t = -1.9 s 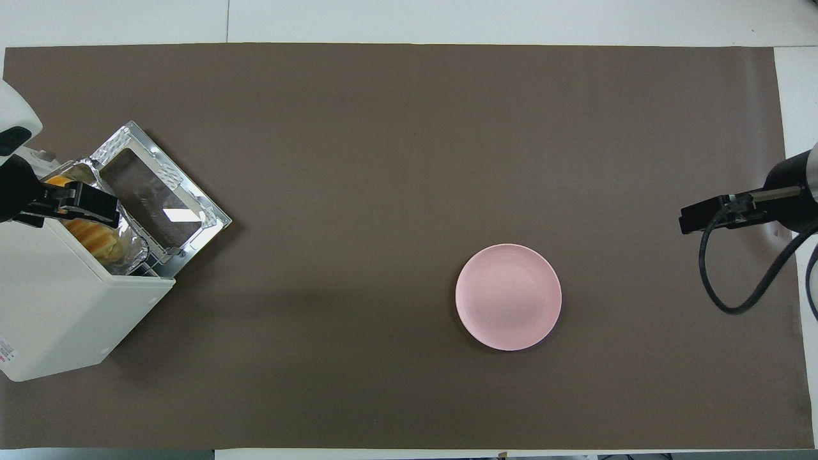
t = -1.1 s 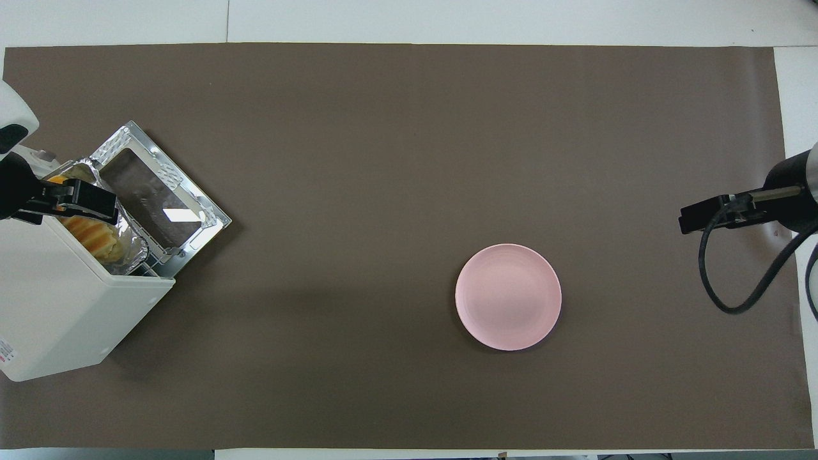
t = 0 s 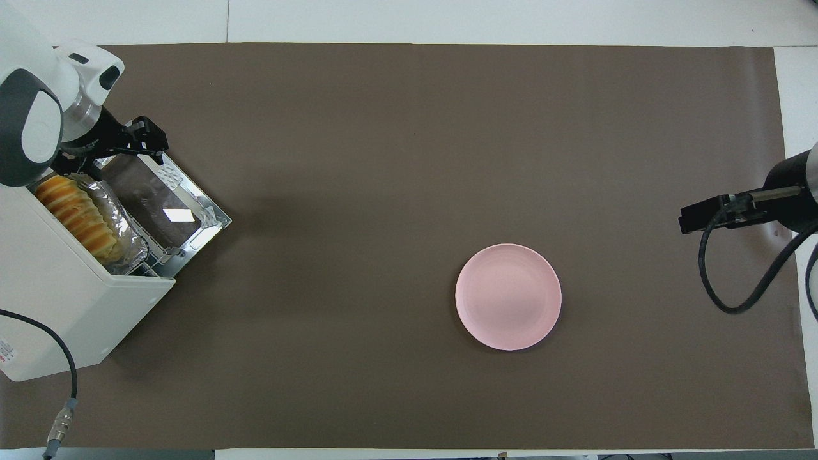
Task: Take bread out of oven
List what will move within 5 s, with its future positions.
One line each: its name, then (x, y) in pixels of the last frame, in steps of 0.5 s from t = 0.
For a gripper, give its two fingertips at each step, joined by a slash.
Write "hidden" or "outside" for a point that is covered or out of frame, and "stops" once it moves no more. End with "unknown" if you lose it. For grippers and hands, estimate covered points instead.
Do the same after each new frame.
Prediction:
aluminium foil tray: (88, 221) (88, 221) (88, 221) (92, 221) (107, 201) (210, 153) (330, 183) (358, 210) (360, 221) stops
golden ridged bread: (78, 222) (78, 222) (78, 222) (83, 221) (98, 195) (202, 139) (322, 168) (351, 195) hidden hidden (357, 208)
robot's left gripper: (155, 158)/(98, 173) (155, 188)/(101, 205) (164, 197)/(113, 215) (163, 211)/(131, 223) (152, 210)/(151, 210) (240, 174)/(239, 174) (362, 219)/(361, 219) (381, 244)/(380, 244) (395, 239)/(366, 238) (330, 193)/(276, 202) (168, 203)/(103, 215)
robot's right gripper: (757, 215)/(687, 225) (757, 215)/(687, 225) (757, 215)/(687, 225) (757, 215)/(687, 225) (757, 215)/(687, 225) (757, 215)/(687, 225) (757, 215)/(687, 225) (757, 215)/(687, 225) (757, 215)/(687, 225) (757, 215)/(687, 225) (773, 222)/(703, 229)

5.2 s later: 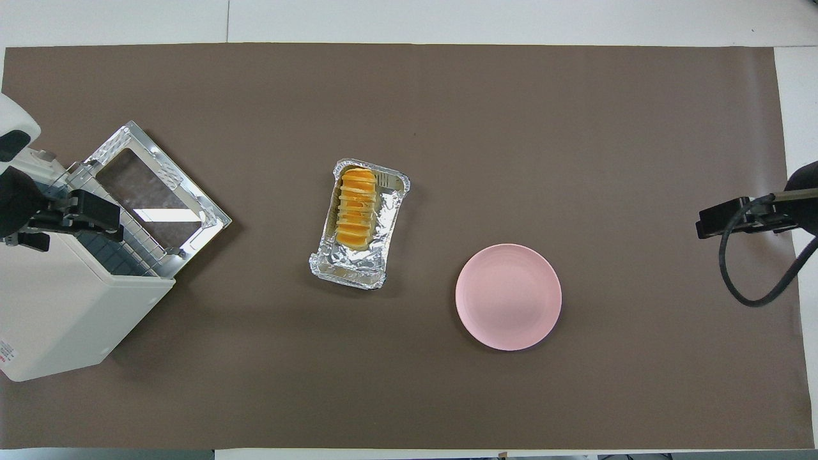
aluminium foil tray: (360, 224) (360, 224) (360, 224) (360, 224) (360, 224) (364, 225) (372, 223) (412, 188) (469, 141) (512, 133) (521, 130)
golden ridged bread: (357, 208) (357, 208) (357, 208) (357, 208) (357, 208) (359, 210) (365, 208) (404, 174) (459, 129) (500, 122) (509, 120)
robot's left gripper: (116, 231)/(46, 241) (116, 247)/(44, 254) (129, 246)/(60, 253) (126, 244)/(56, 250) (120, 243)/(50, 250) stops
robot's right gripper: (774, 224)/(703, 230) (655, 227)/(591, 222) (555, 219)/(501, 208) (474, 243)/(427, 225) (428, 252)/(387, 232) (423, 243)/(391, 227) (410, 230)/(407, 229) (410, 207)/(409, 206) (519, 134)/(518, 134) (546, 125)/(545, 125) (558, 128)/(543, 129)

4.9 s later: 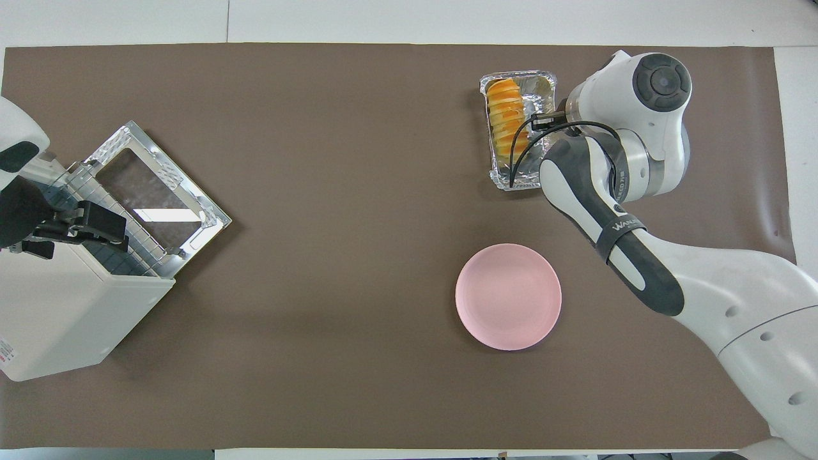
golden ridged bread: (509, 120) (509, 120) (509, 120) (509, 120) (510, 119) (510, 118) (517, 120) (524, 135) (527, 192) (520, 281) (509, 287)
robot's right gripper: (555, 126)/(545, 127) (571, 130)/(525, 135) (551, 123)/(505, 133) (545, 122)/(501, 131) (526, 120)/(504, 123) (517, 121)/(513, 121) (529, 121)/(525, 121) (532, 136)/(528, 136) (537, 201)/(531, 201) (529, 293)/(524, 293) (514, 290)/(510, 290)

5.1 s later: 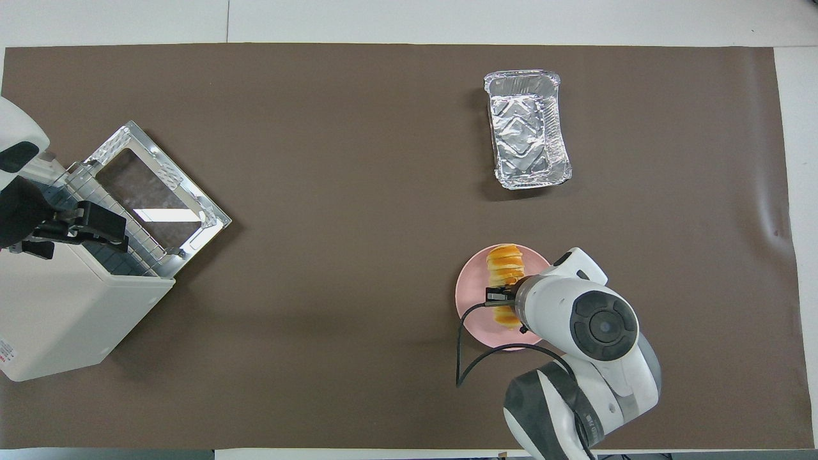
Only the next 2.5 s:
robot's right gripper: (513, 289)/(509, 289) (522, 287)/(498, 287) (605, 225)/(548, 223) (725, 207)/(656, 216) (740, 214)/(669, 223) (745, 214)/(674, 222)

